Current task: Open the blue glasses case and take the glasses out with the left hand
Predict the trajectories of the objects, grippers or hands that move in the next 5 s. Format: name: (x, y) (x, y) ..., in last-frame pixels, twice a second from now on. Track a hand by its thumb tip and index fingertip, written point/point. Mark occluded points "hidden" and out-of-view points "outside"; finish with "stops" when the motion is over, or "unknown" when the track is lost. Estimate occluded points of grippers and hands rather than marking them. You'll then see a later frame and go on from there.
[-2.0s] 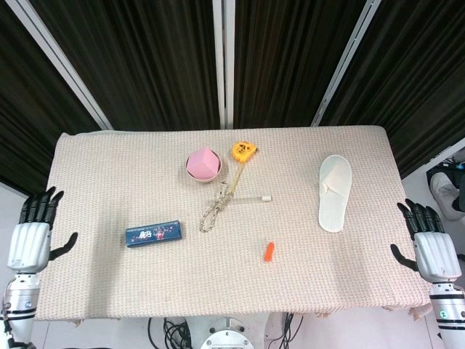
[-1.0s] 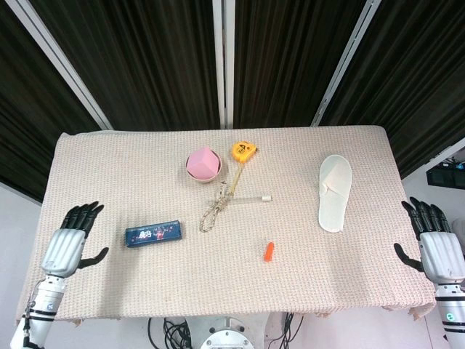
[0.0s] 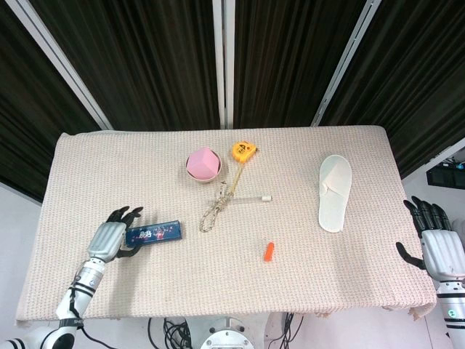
left robot hand: (140, 245)/(142, 208) (141, 244)/(143, 212) (141, 244)/(145, 218) (141, 244)/(145, 222) (142, 244)/(145, 224) (143, 243)/(146, 225) (143, 242)/(145, 225) (140, 244)/(143, 227) (138, 234)/(137, 217) (137, 222)/(133, 198) (139, 216)/(135, 186)

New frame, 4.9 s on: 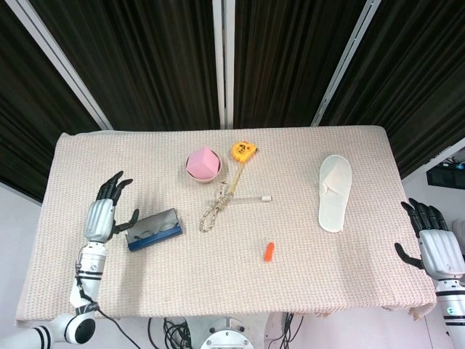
blue glasses case: (154, 230) (154, 228) (152, 223) (152, 222) (152, 222) (145, 218) (138, 218) (133, 220) (131, 226) (127, 233) (124, 252)
thin-framed glasses: (155, 233) (155, 233) (155, 233) (155, 233) (155, 233) hidden hidden (143, 219) (140, 221) (133, 222) (127, 238)
left robot hand: (137, 210)/(132, 180) (145, 240)/(148, 208) (157, 255)/(167, 222) (170, 263)/(185, 229) (171, 260)/(190, 230) (165, 246)/(182, 215) (161, 228)/(171, 195) (152, 221)/(159, 186) (142, 217)/(150, 187) (131, 215)/(139, 189) (121, 233)/(130, 206)

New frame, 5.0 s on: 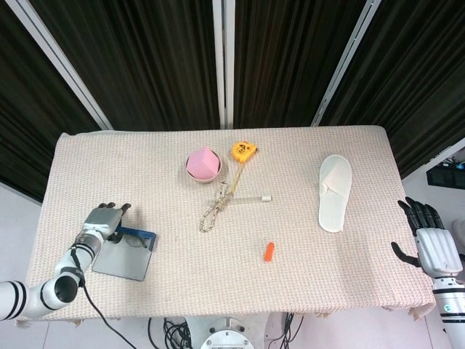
blue glasses case: (124, 252) (129, 265) (131, 268) (131, 268) (131, 268) (131, 268) (134, 263) (141, 247) (145, 238) (146, 231) (147, 227)
thin-framed glasses: (127, 238) (129, 250) (129, 254) (129, 254) (129, 254) (129, 254) (132, 250) (139, 236) (143, 237) (144, 232) (145, 230)
left robot hand: (121, 233)/(130, 206) (120, 246)/(132, 216) (125, 249)/(134, 219) (130, 253)/(137, 229) (131, 252)/(135, 236) (129, 251)/(132, 239) (132, 246)/(133, 236) (138, 232)/(140, 221) (142, 225)/(144, 214) (143, 218)/(145, 207) (145, 215)/(147, 204)

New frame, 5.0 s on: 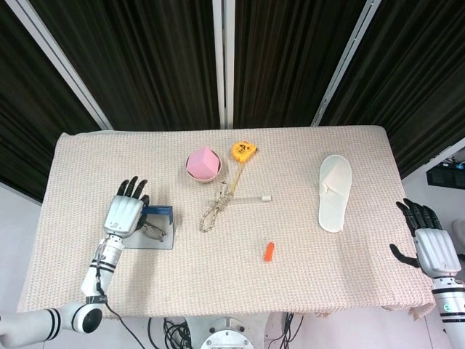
thin-framed glasses: (145, 230) (140, 237) (138, 239) (137, 239) (137, 239) (137, 239) (137, 239) (137, 238) (141, 236) (154, 258) (156, 270)
left robot hand: (145, 215)/(147, 204) (143, 216)/(144, 206) (141, 219)/(144, 187) (138, 230)/(141, 200) (140, 241)/(143, 216) (139, 245)/(144, 224) (138, 243)/(140, 231) (138, 242)/(138, 235) (141, 242)/(140, 237) (153, 263)/(152, 257) (155, 272)/(158, 261)

